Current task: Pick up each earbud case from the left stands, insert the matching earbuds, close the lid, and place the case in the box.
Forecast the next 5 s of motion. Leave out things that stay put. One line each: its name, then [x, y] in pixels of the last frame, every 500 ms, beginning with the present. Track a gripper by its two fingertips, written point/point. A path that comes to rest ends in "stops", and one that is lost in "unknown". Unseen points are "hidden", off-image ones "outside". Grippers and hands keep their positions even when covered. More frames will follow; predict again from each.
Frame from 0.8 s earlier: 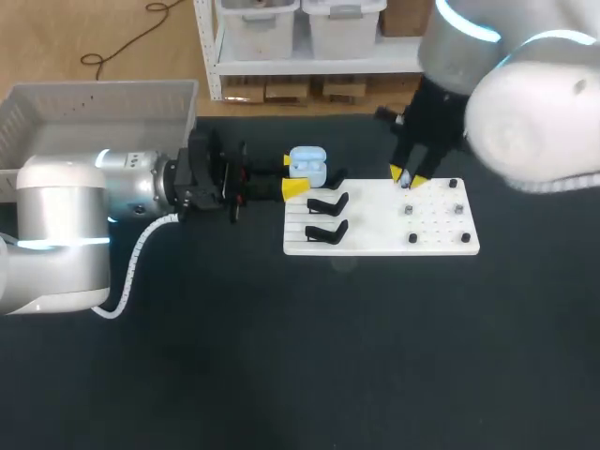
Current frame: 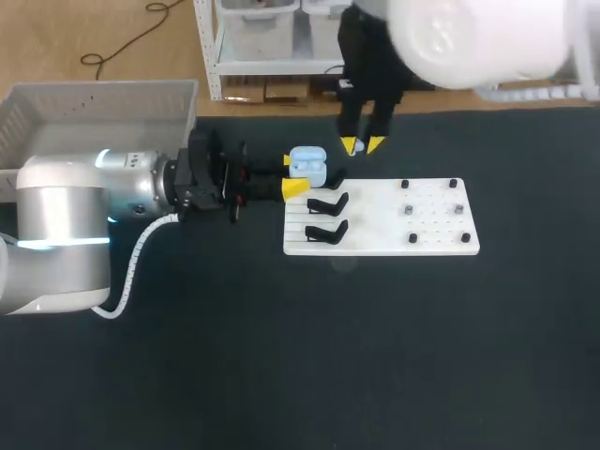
light blue earbud: [358, 146] [349, 141] [328, 144] [312, 150] [306, 154] [306, 156] [305, 158] [303, 161] stops
robot's right gripper: [354, 151]/[366, 151] [347, 146]/[359, 145] [325, 146]/[335, 143] [306, 154]/[316, 151] [300, 156]/[310, 153] [300, 160]/[310, 157] [299, 161]/[309, 158] [298, 162]/[308, 159] [291, 163]/[314, 156] [292, 133]/[352, 125] [309, 136]/[369, 136]

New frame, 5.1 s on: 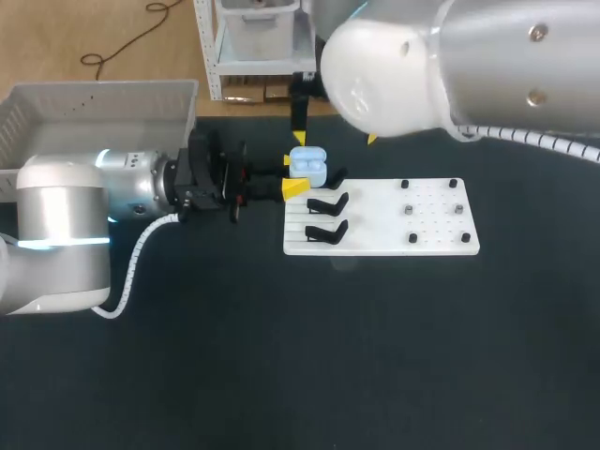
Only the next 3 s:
light blue earbud case: [307, 169] [303, 158] [298, 147] [266, 114] [178, 82] [134, 101] [137, 140]
robot's left gripper: [308, 169]/[308, 180] [308, 169]/[308, 180] [304, 158]/[304, 169] [274, 117]/[276, 127] [171, 73]/[178, 81] [101, 74]/[111, 80] [97, 59]/[125, 76]
robot's right gripper: [308, 141]/[367, 140] [310, 154]/[371, 153] [316, 126]/[381, 119] [350, 149]/[418, 141] [354, 152]/[422, 145] stops

